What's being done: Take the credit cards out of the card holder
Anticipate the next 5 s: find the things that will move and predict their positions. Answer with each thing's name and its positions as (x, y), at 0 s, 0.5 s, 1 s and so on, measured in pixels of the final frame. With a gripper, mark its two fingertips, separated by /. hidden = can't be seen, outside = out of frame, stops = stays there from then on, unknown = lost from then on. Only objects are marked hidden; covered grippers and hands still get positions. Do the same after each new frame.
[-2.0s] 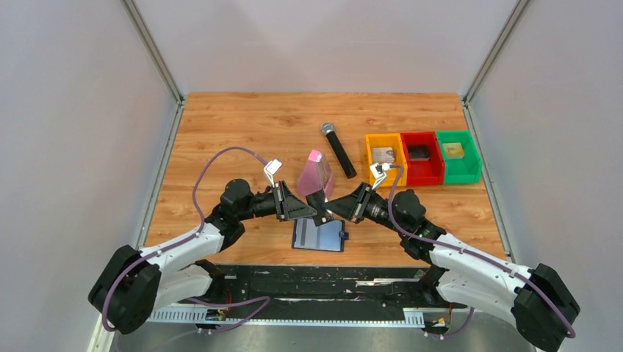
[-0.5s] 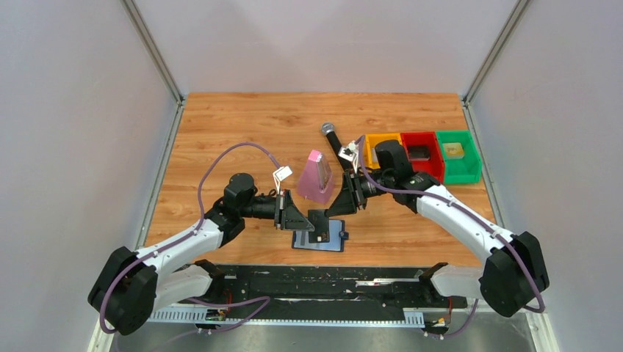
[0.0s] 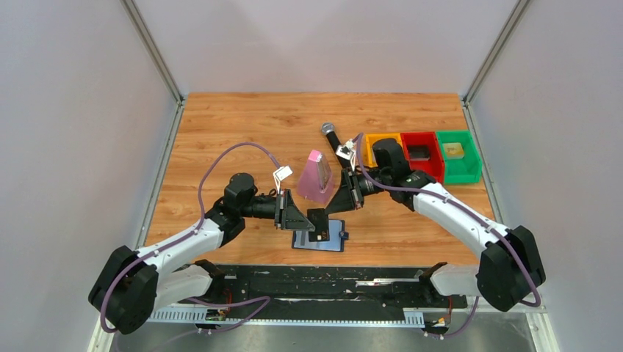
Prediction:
black credit card: (317, 225) (349, 191) (398, 163) (424, 150) (422, 150) stops
robot's left gripper: (314, 227)/(315, 228) (311, 223)/(317, 226) (289, 210)/(305, 216) (275, 207)/(295, 212) (274, 206)/(295, 211) (275, 207)/(295, 212) (272, 205)/(294, 210) (270, 205)/(293, 209) (271, 207)/(293, 209) (278, 222)/(295, 222) (266, 217)/(284, 215)
robot's right gripper: (325, 210)/(325, 210) (353, 183)/(354, 183) (424, 152)/(425, 153) (440, 146)/(440, 146) (435, 145)/(436, 146) (427, 149)/(427, 150) (426, 148)/(428, 151) (429, 144)/(432, 147) (419, 143)/(422, 146) (378, 169)/(384, 173) (323, 215)/(339, 219)

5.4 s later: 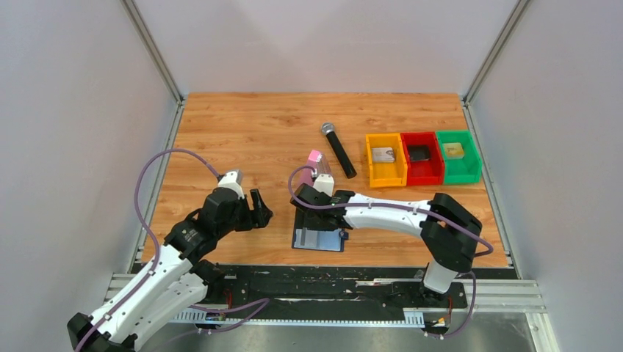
robot's left gripper: (251, 215)/(271, 212) (248, 214)/(269, 211) (249, 214)/(269, 211) (262, 222)/(276, 220) (280, 227)/(284, 226) (292, 224)/(294, 224) (295, 225)/(296, 225) (294, 227)/(296, 226) (298, 229)/(299, 229) (302, 230)/(303, 230) (314, 232)/(315, 232)
robot's right gripper: (300, 222)/(319, 224) (301, 228)/(321, 229) (301, 228)/(317, 228) (299, 230)/(316, 230) (300, 229)/(315, 230) (298, 228)/(311, 230) (299, 228)/(313, 230) (298, 227)/(312, 229) (297, 227)/(312, 230) (299, 226)/(314, 228) (316, 217)/(326, 218)

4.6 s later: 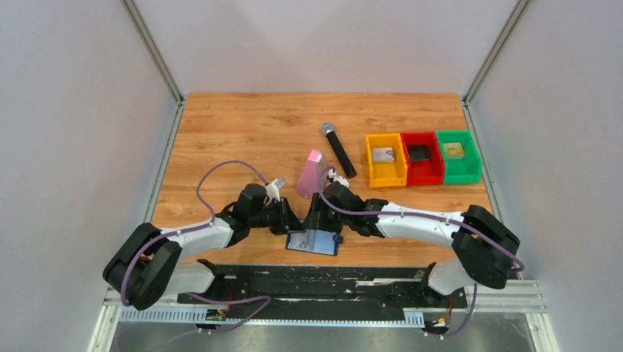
silver credit card: hidden (323, 238) (323, 238) (323, 238) (323, 238) (323, 238) (318, 237) (311, 235) stops
robot's right gripper: (304, 224)/(317, 226) (318, 217)/(326, 218) (320, 226)/(326, 227) (326, 234)/(331, 234) (325, 233)/(330, 234) (325, 233)/(330, 234) (326, 232)/(330, 233) (327, 231)/(331, 232) (327, 231)/(331, 232) (319, 233)/(323, 234) (319, 233)/(323, 234)

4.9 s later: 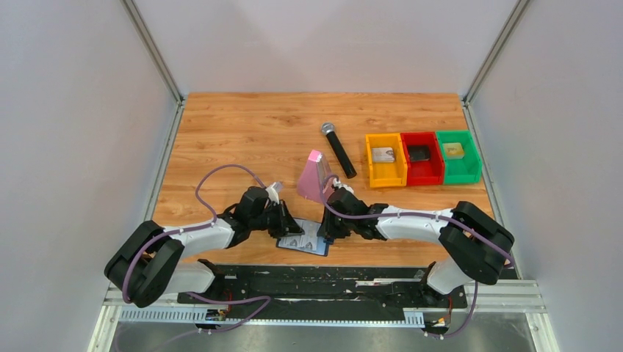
silver credit card: (308, 236) (303, 234) (298, 231) (302, 220) (306, 218) (310, 221) (312, 240) (312, 246) (313, 235) (313, 219) (311, 214)
robot's left gripper: (303, 231)/(303, 231) (300, 230)/(300, 230) (292, 228)/(292, 228) (295, 217)/(295, 217) (299, 216)/(299, 216) (296, 219)/(302, 218) (302, 228)/(307, 228) (307, 231)/(307, 231) (308, 219)/(308, 219) (302, 203)/(302, 203) (299, 200)/(299, 200)
robot's right gripper: (319, 233)/(323, 234) (319, 232)/(323, 232) (321, 231)/(326, 231) (306, 222)/(318, 222) (306, 226)/(311, 226) (316, 229)/(316, 229) (321, 250)/(321, 249) (319, 252)/(320, 251) (319, 233)/(328, 230) (321, 220)/(328, 222) (319, 219)/(322, 221)

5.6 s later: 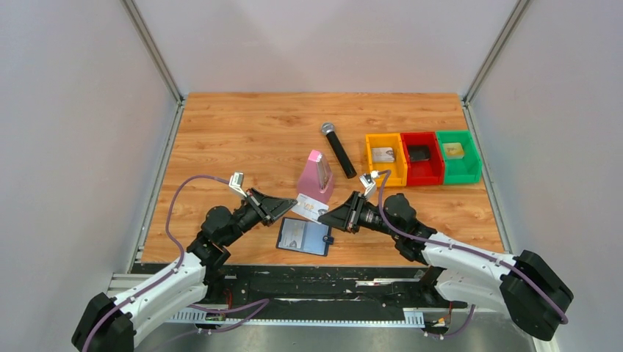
silver credit card: (310, 208) (344, 186) (382, 162) (389, 152) (388, 151) stops
robot's left gripper: (295, 199)/(295, 199) (293, 207)/(297, 201) (285, 205)/(299, 203) (273, 203)/(293, 207) (264, 204)/(285, 208) (264, 204)/(286, 208) (266, 205)/(287, 208) (267, 210)/(288, 210) (264, 224)/(287, 221) (277, 234)/(290, 232) (287, 238)/(293, 237)
robot's right gripper: (318, 218)/(319, 219) (337, 206)/(338, 206) (387, 173)/(388, 173) (396, 155)/(397, 156) (391, 154)/(392, 154) (389, 154)/(390, 155) (390, 150)/(392, 151) (393, 143)/(396, 144) (394, 145)/(399, 148) (370, 179)/(377, 182) (335, 222)/(341, 223)

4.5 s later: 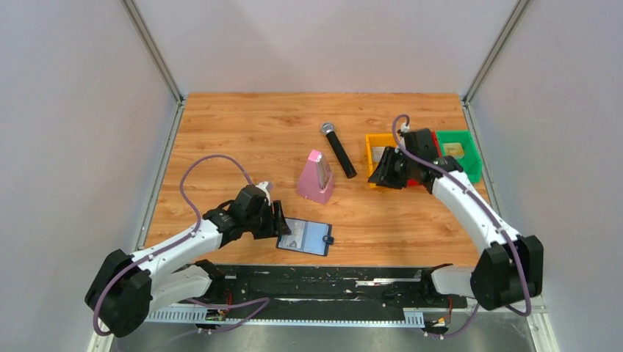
dark card holder with blue sleeves: (304, 236) (312, 236) (316, 236) stops
silver credit card: (293, 234) (301, 235) (305, 236) (305, 236) (305, 236) (306, 236) (307, 236) (312, 235) (318, 234) (324, 233) (322, 238)
robot's left gripper: (277, 234)/(290, 232) (287, 238)/(293, 237) (294, 238)/(297, 237) (295, 237)/(295, 237) (295, 239)/(295, 239) (294, 240)/(294, 240) (295, 240)/(295, 240) (297, 240)/(297, 240) (297, 239)/(297, 239) (294, 238)/(298, 238) (301, 224)/(311, 225)
robot's right gripper: (370, 180)/(376, 183) (334, 222)/(340, 223) (318, 231)/(323, 232) (313, 231)/(318, 232) (312, 233)/(317, 234) (311, 234)/(316, 235) (312, 235)/(314, 235) (316, 234)/(317, 234) (322, 230)/(323, 230) (331, 229)/(332, 229) (328, 235)/(329, 235)

